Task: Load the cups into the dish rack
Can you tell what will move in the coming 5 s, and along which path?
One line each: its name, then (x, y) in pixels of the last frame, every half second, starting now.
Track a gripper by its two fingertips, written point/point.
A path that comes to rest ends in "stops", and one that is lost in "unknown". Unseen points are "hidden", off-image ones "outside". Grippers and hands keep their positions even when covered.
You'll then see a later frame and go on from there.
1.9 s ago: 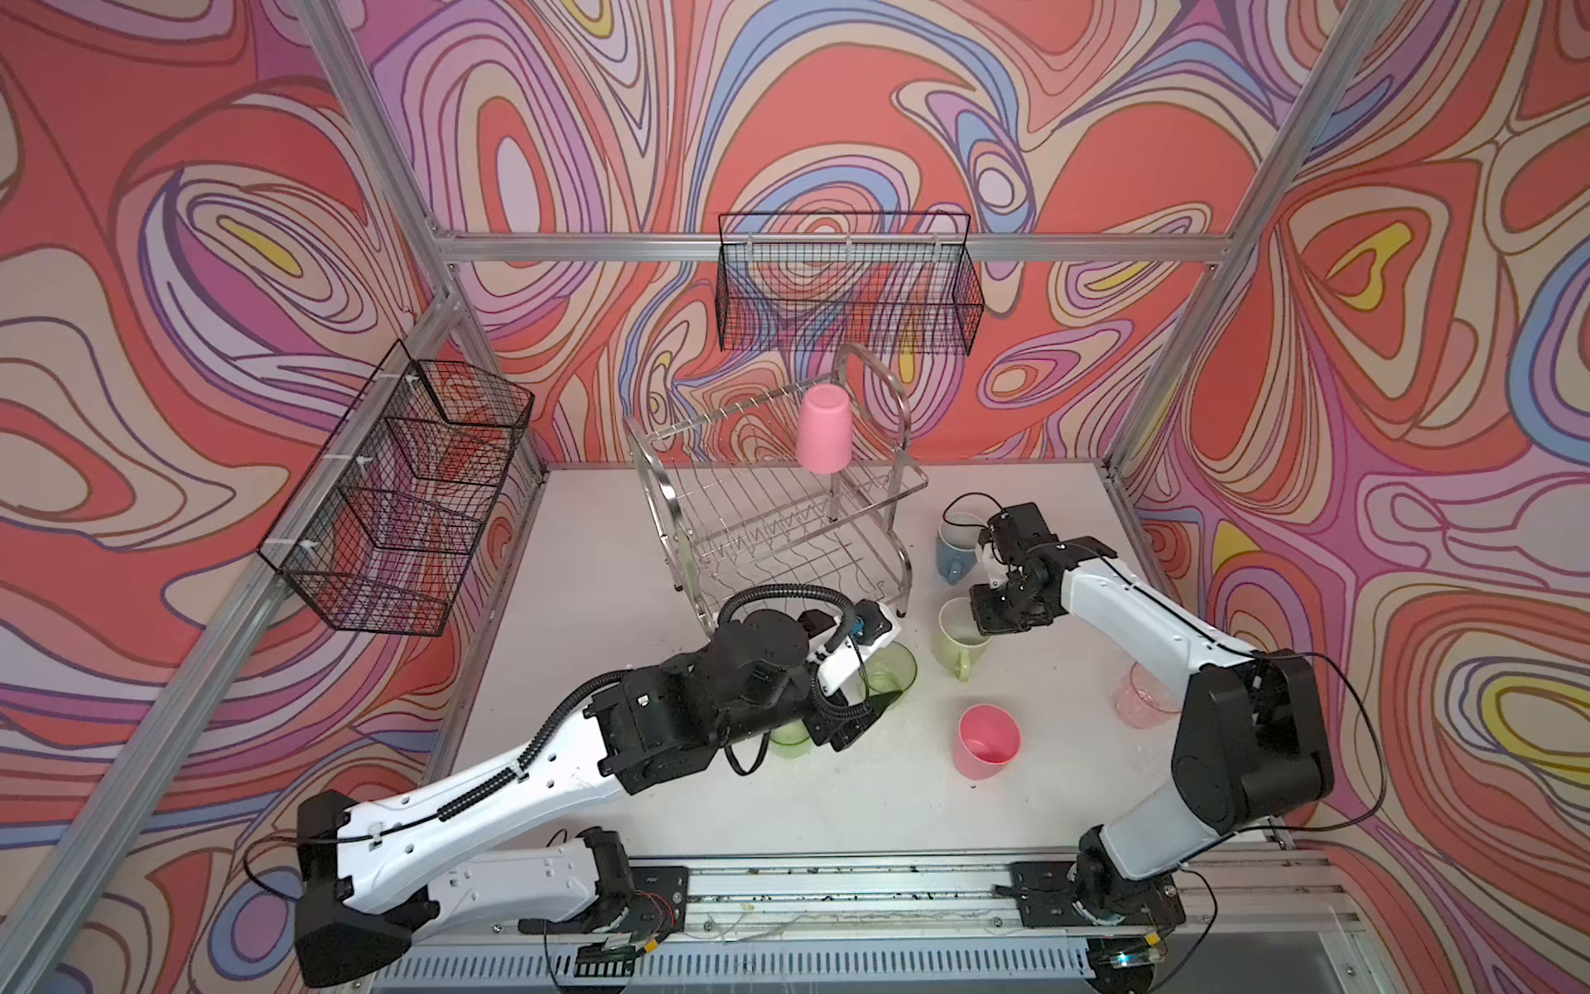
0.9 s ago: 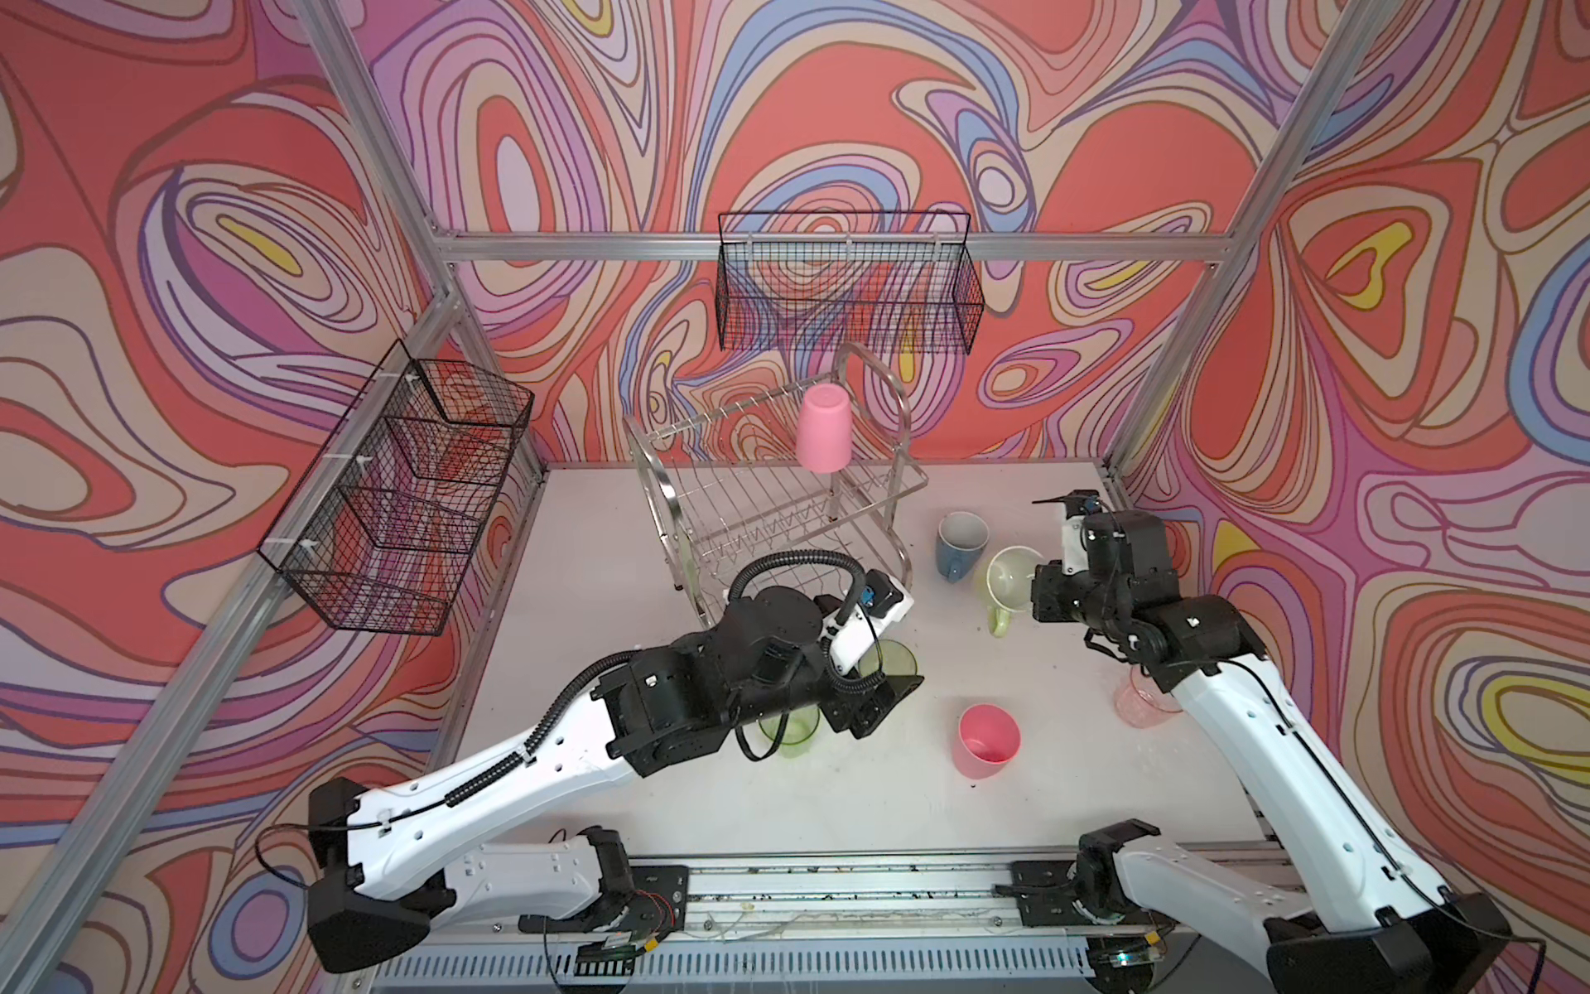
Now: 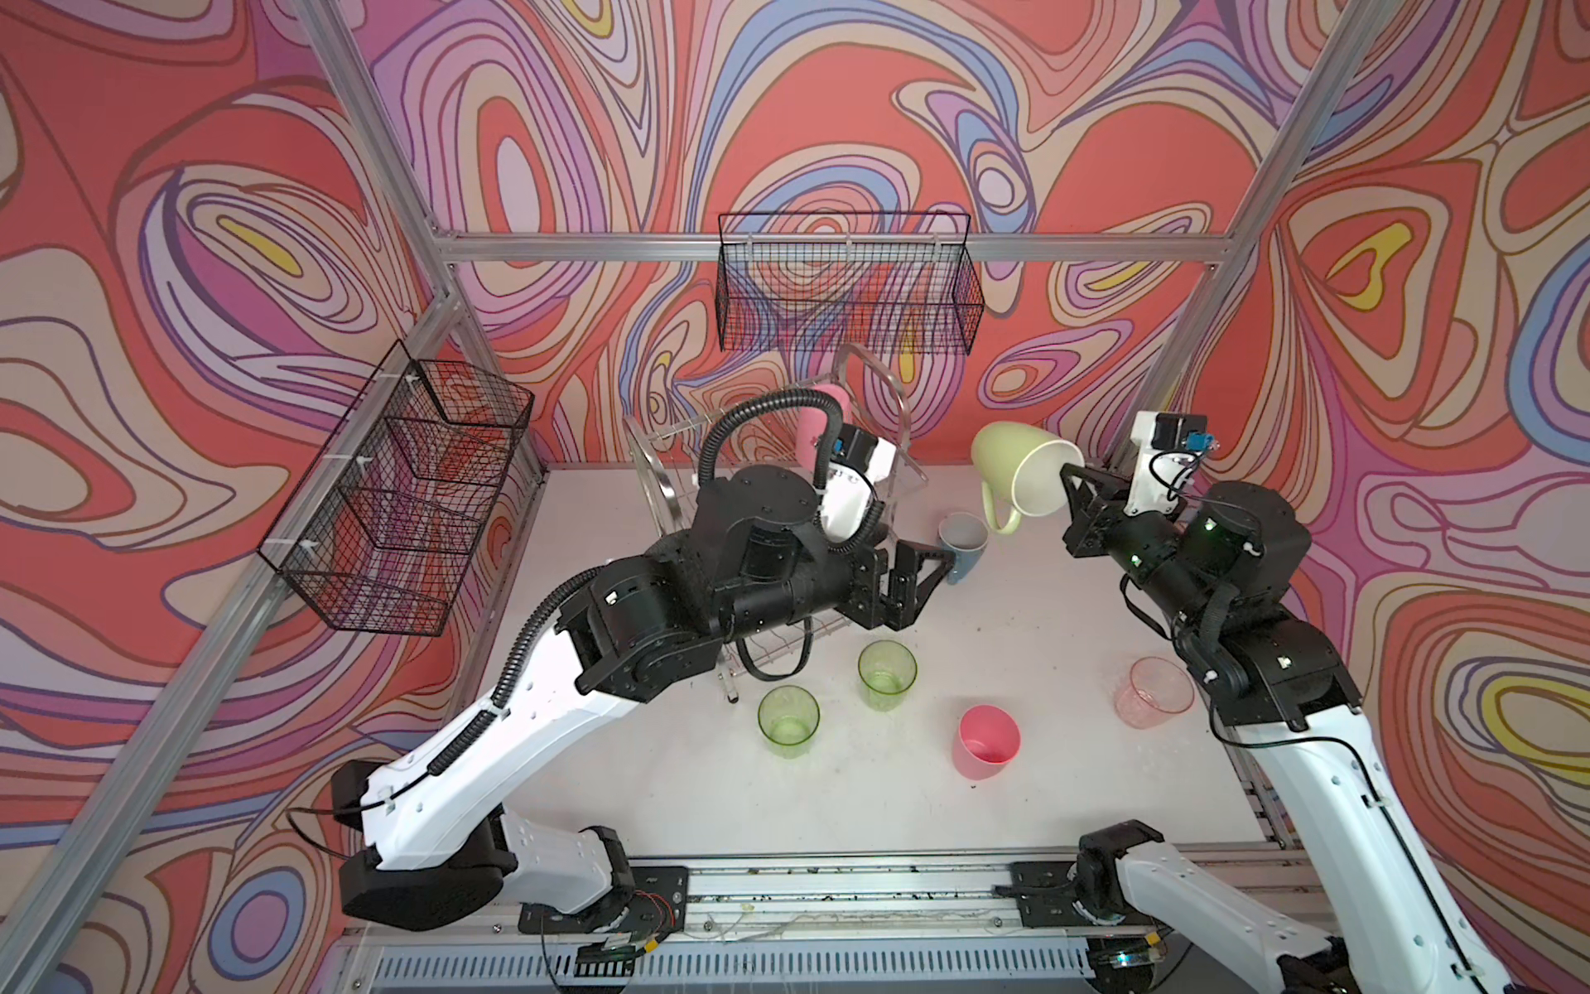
light green mug: (1021, 467) (991, 407) (975, 370) (977, 371) (974, 398) (976, 405) (977, 405) (979, 405) (980, 405) stops
robot's left gripper: (890, 532)/(953, 559) (867, 495)/(921, 491) (863, 444)/(905, 429) (881, 427)/(917, 410) (896, 428)/(927, 409) (921, 447)/(942, 420) (937, 454)/(948, 431) (948, 453)/(956, 435) (958, 450)/(966, 433) (960, 442)/(966, 426) (966, 436)/(969, 428)
robot's right gripper: (1067, 467)/(1068, 467) (1033, 405)/(1034, 405) (1012, 375)/(1013, 375) (1008, 381)/(1008, 381) (1006, 416)/(1006, 417) stops

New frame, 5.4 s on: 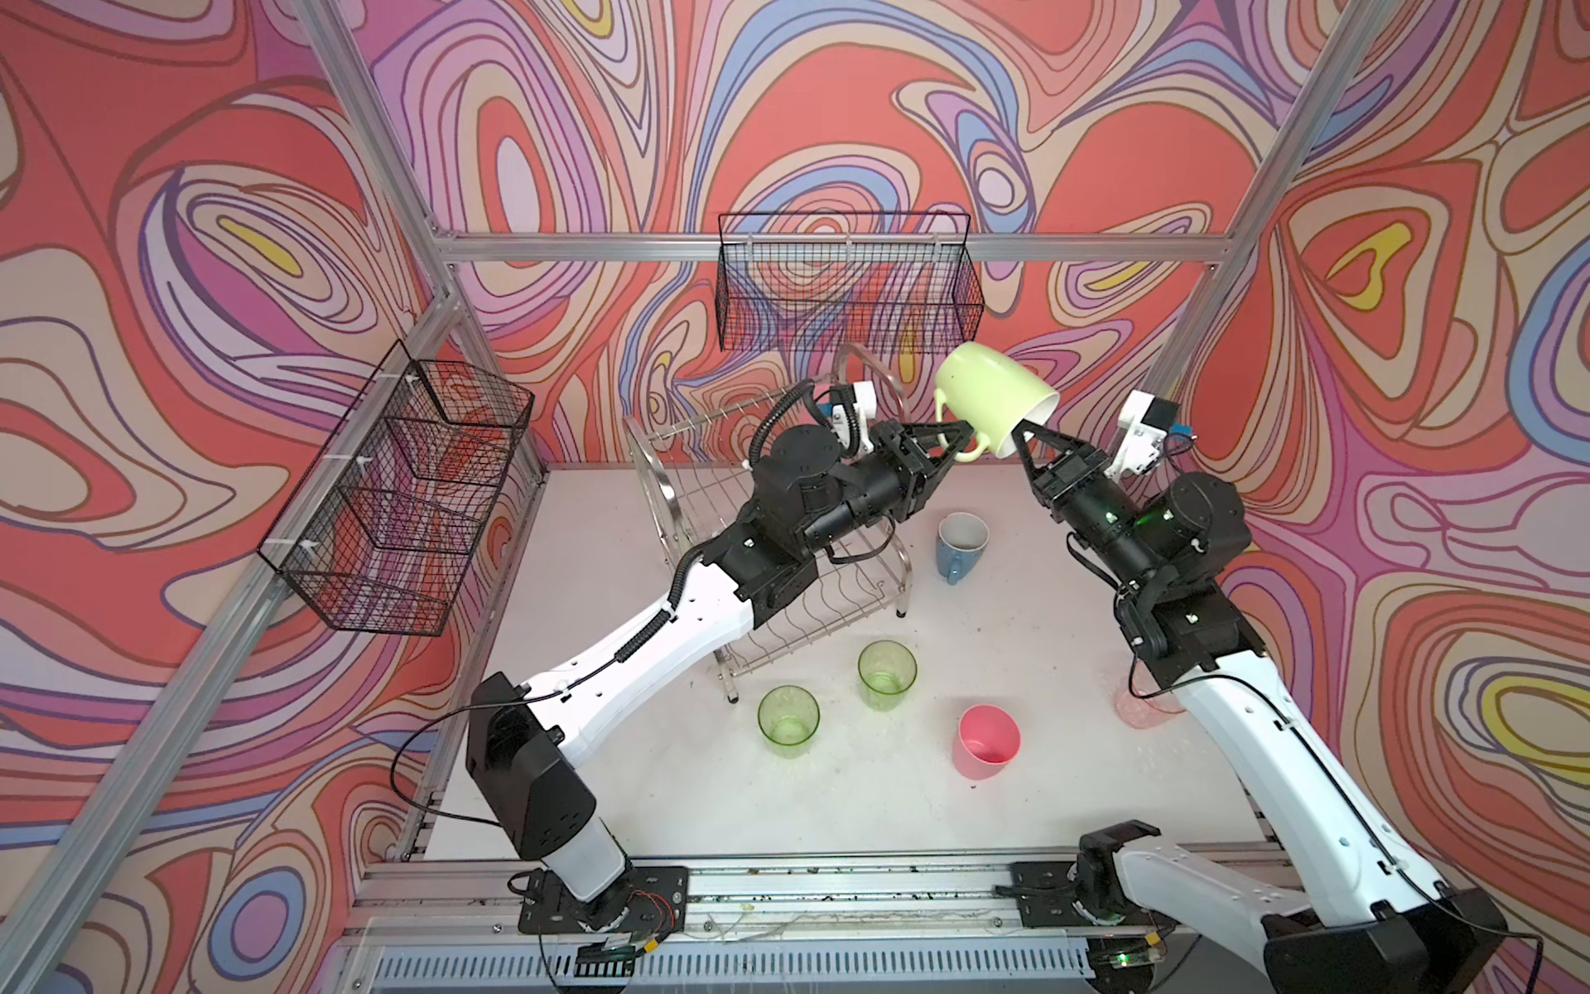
light green mug: (994, 398) (994, 404) (968, 417) (934, 433) (910, 437) (888, 436) (903, 469) (945, 547) (935, 592) (918, 600) (886, 583)
robot's left gripper: (967, 435)/(970, 428) (965, 440)/(969, 435) (937, 442)/(943, 438) (909, 463)/(917, 461) (882, 459)/(892, 459) (834, 444)/(844, 445) (890, 485)/(902, 489) (931, 581)/(942, 588) (908, 620)/(917, 626) (900, 621)/(909, 627) (867, 605)/(876, 609)
robot's right gripper: (1015, 424)/(1015, 425) (1012, 418)/(1016, 431) (1017, 431)/(1022, 446) (1024, 446)/(1034, 461) (1022, 454)/(1038, 468) (1023, 456)/(1039, 468) (1026, 464)/(1045, 479) (1051, 460)/(1072, 478) stops

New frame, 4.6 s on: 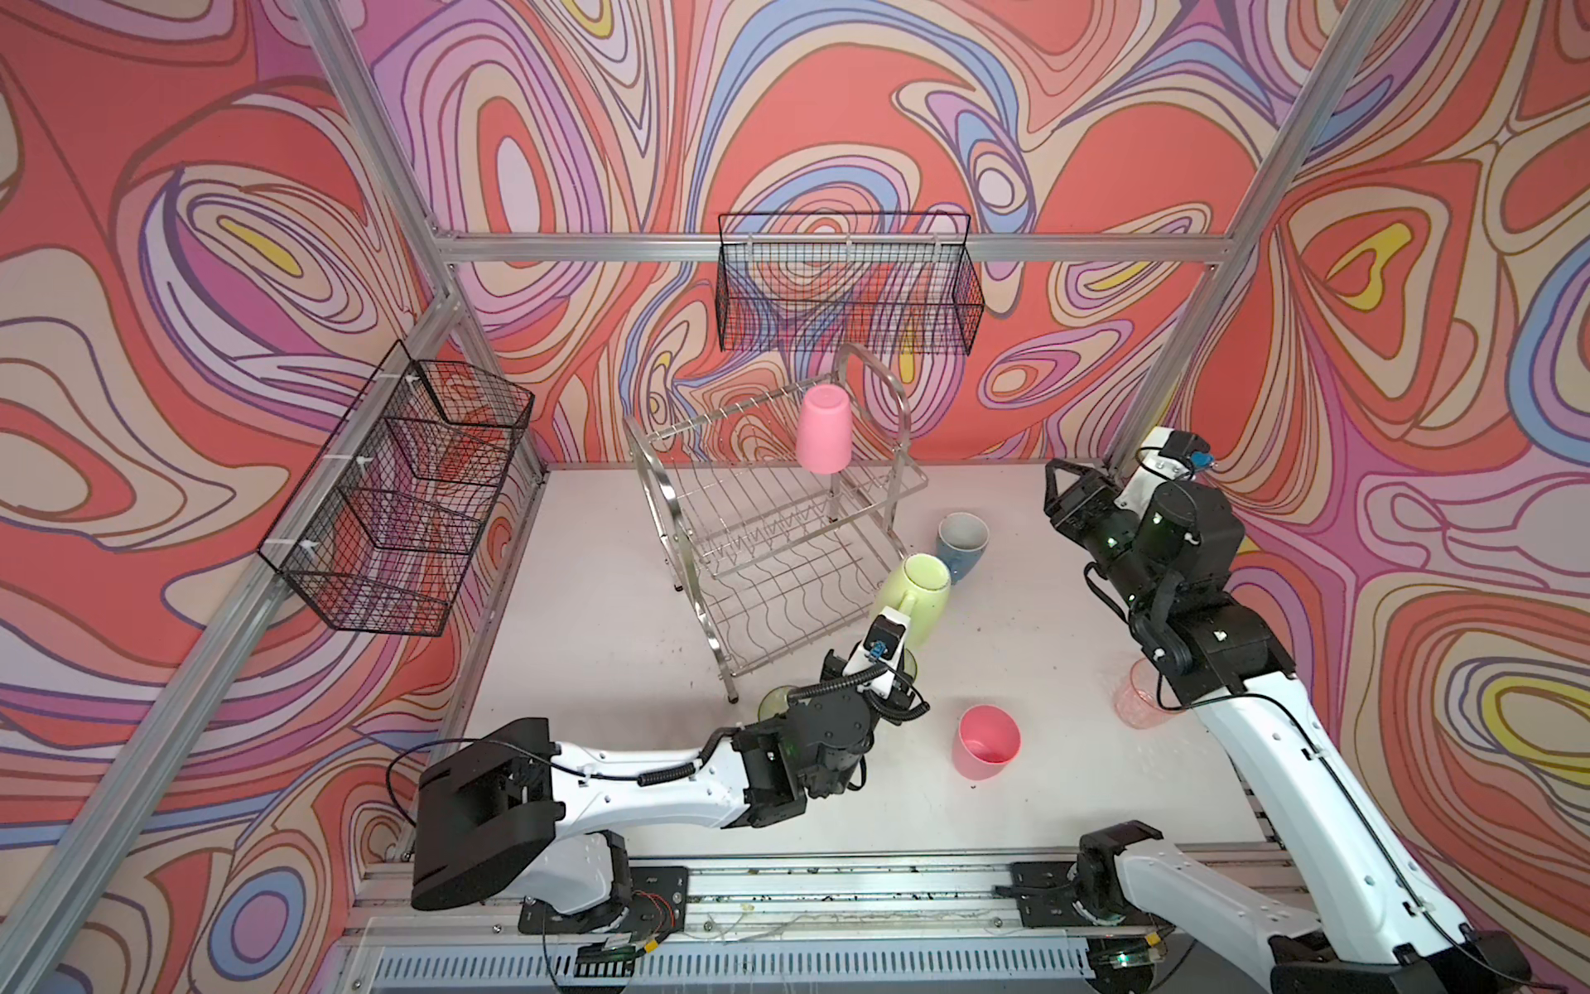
light green mug: (914, 601) (879, 579) (852, 569) (829, 555) (826, 537) (820, 526) (810, 514) (806, 510) stops
robot's left gripper: (896, 621)/(905, 626) (863, 602)/(872, 606) (841, 593)/(850, 596) (820, 579)/(829, 581) (823, 558)/(832, 559) (816, 552)/(824, 552) (809, 532)/(817, 531) (810, 533)/(818, 532) (808, 525)/(816, 524) stops
robot's right gripper: (1052, 462)/(1075, 479) (1050, 463)/(1074, 479) (1046, 463)/(1070, 479) (1035, 466)/(1059, 480) (1030, 470)/(1055, 483) (1031, 478)/(1056, 491) (1032, 486)/(1057, 497) (1034, 488)/(1061, 499) (1033, 495)/(1059, 506) (1033, 504)/(1059, 515) (1031, 509)/(1057, 519)

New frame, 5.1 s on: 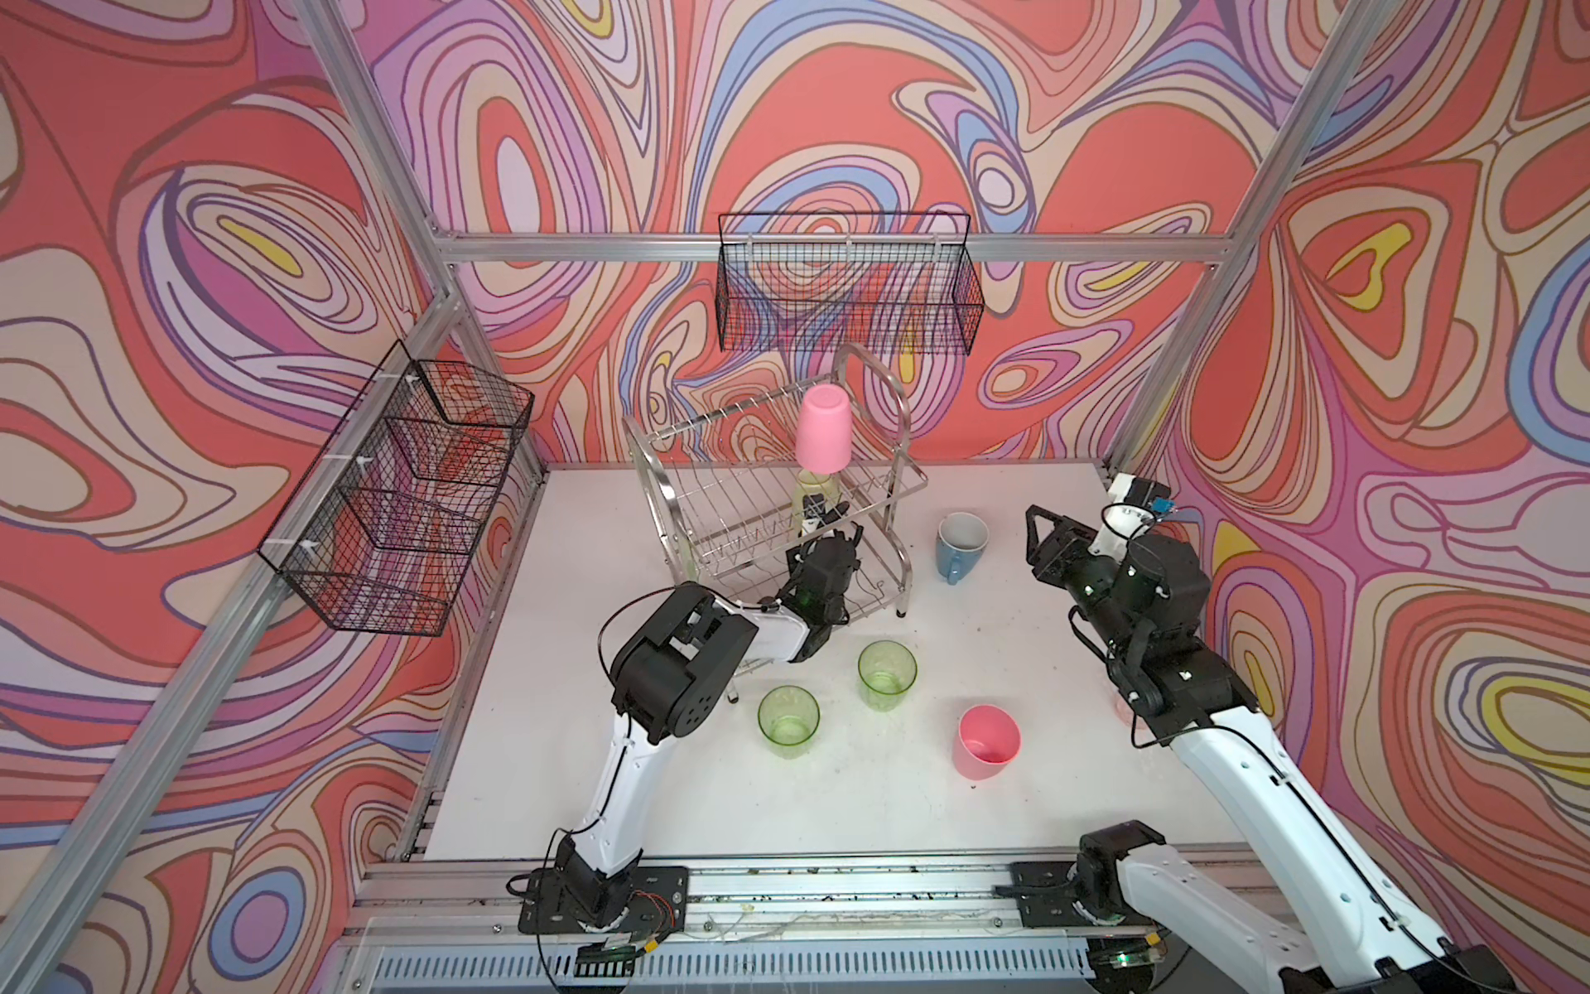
robot's left gripper: (814, 518)/(824, 517) (804, 525)/(825, 523) (793, 527)/(822, 525) (788, 533)/(830, 533) (791, 539)/(840, 544) (807, 541)/(859, 554) (819, 543)/(870, 562) (832, 543)/(880, 570) (837, 552)/(883, 586) (855, 586)/(898, 629) (843, 637)/(886, 687)
robot's right gripper: (1031, 508)/(1057, 519) (1029, 509)/(1055, 519) (1027, 507)/(1053, 517) (1023, 507)/(1051, 518) (1022, 507)/(1052, 519) (1016, 511)/(1051, 525) (1016, 512)/(1051, 526) (1016, 513)/(1051, 528) (1014, 524)/(1048, 539) (1008, 551)/(1043, 567) (1005, 563)/(1040, 580)

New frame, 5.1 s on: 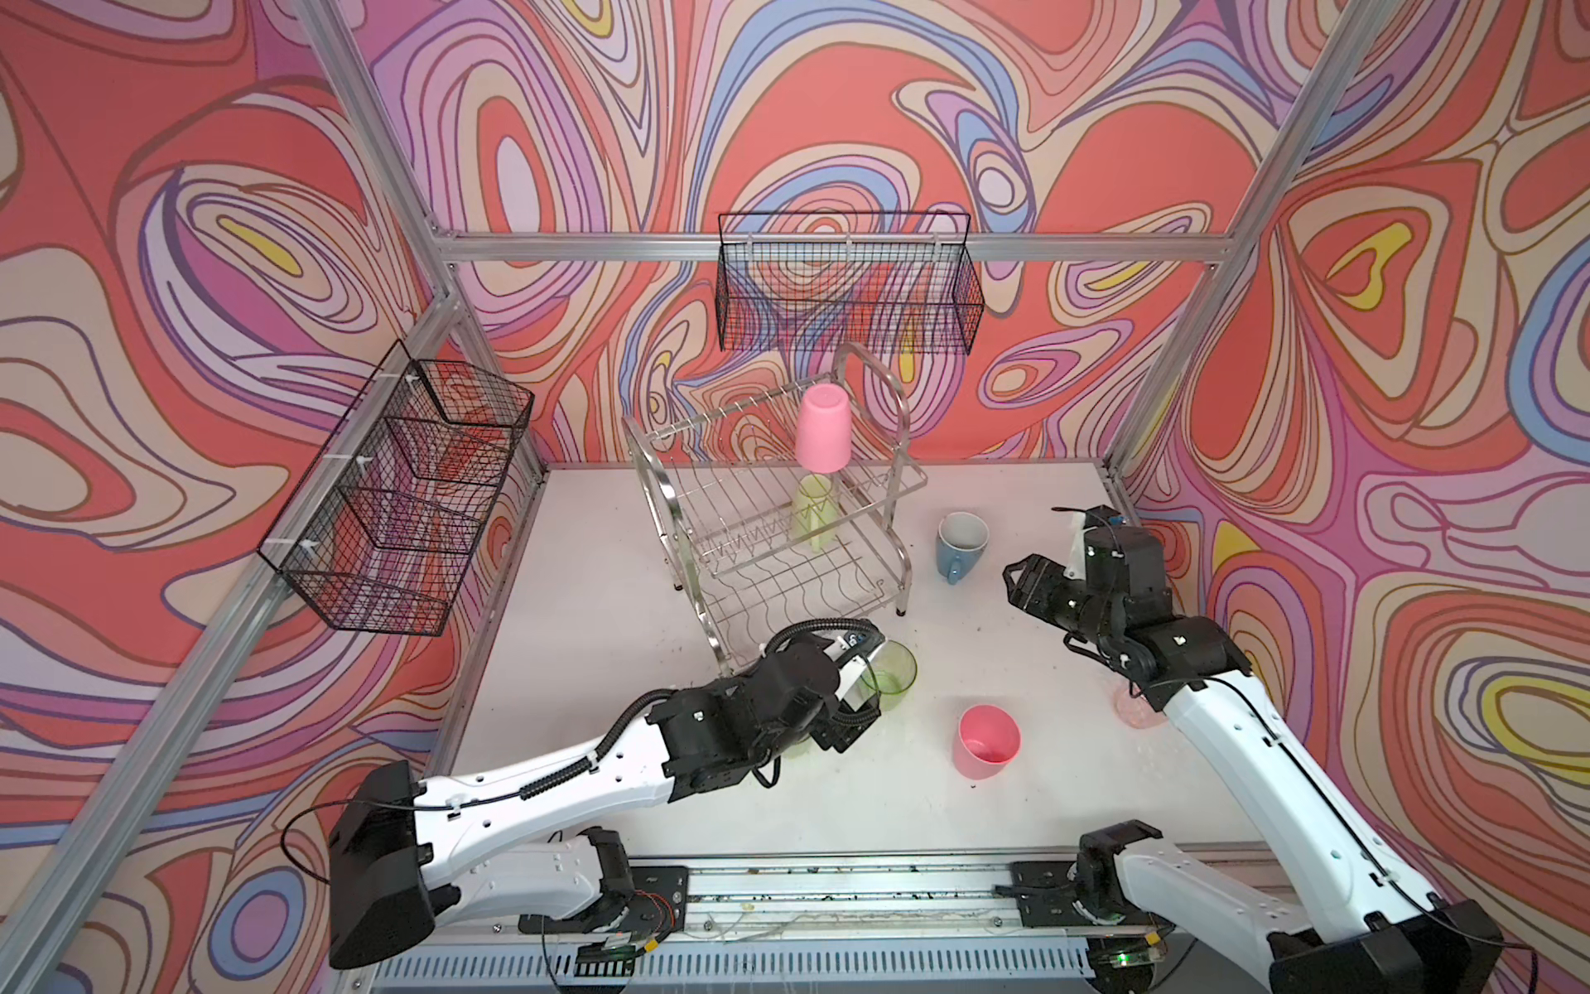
translucent yellow-green cup: (788, 718) hidden hidden hidden hidden hidden hidden hidden hidden hidden (927, 639)
robot's left gripper: (834, 646)/(878, 695) (803, 703)/(845, 749) (798, 730)/(834, 771) (803, 729)/(831, 762) (800, 733)/(822, 758) (801, 735)/(815, 752) (799, 736)/(810, 748) (799, 739)/(801, 742) (806, 738)/(809, 741) (859, 728)/(861, 731) (930, 657)/(933, 660)
robot's right gripper: (1006, 571)/(1041, 587) (1001, 599)/(1032, 613) (996, 601)/(1024, 615) (996, 599)/(1024, 612) (995, 601)/(1023, 614) (994, 600)/(1022, 613) (993, 600)/(1021, 613) (993, 599)/(1020, 612) (994, 598)/(1021, 611) (989, 592)/(1017, 606) (970, 535)/(998, 557)

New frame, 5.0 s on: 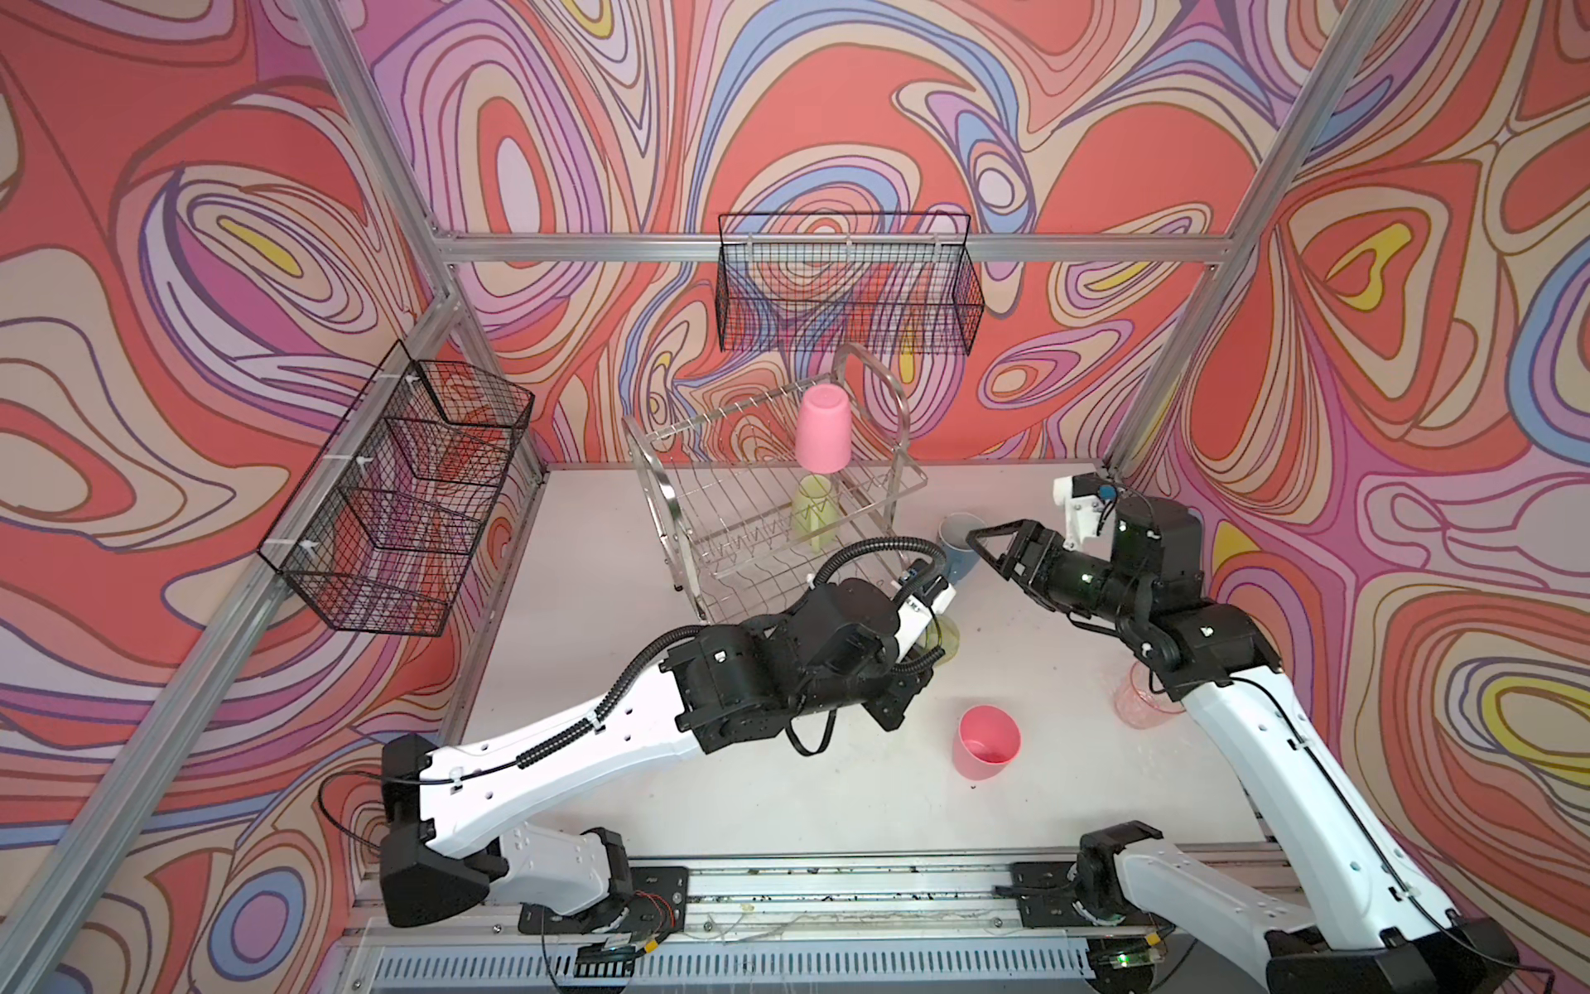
translucent yellow-green cup: (927, 639) (954, 542) (982, 506) (1011, 487) (1034, 490) (1047, 490) (1053, 493) (1060, 495) (1016, 502) (934, 490) (834, 459)
robot's left gripper: (930, 657)/(933, 660) (956, 558)/(960, 560) (995, 525)/(998, 527) (1014, 503)/(1017, 505) (1042, 512)/(1045, 513) (1049, 507)/(1052, 509) (1031, 496)/(1063, 516) (980, 520)/(1023, 546) (854, 536)/(910, 570) (724, 498)/(795, 525) (627, 485)/(704, 497)
robot's right gripper: (970, 535)/(998, 557) (1043, 446)/(1043, 487) (1047, 446)/(1031, 491) (1045, 448)/(1029, 495) (1042, 448)/(1025, 495) (1047, 445)/(1031, 486) (1058, 450)/(1051, 489) (1076, 450)/(1088, 481) (1015, 455)/(1042, 473) (920, 444)/(959, 447) (803, 436)/(851, 422)

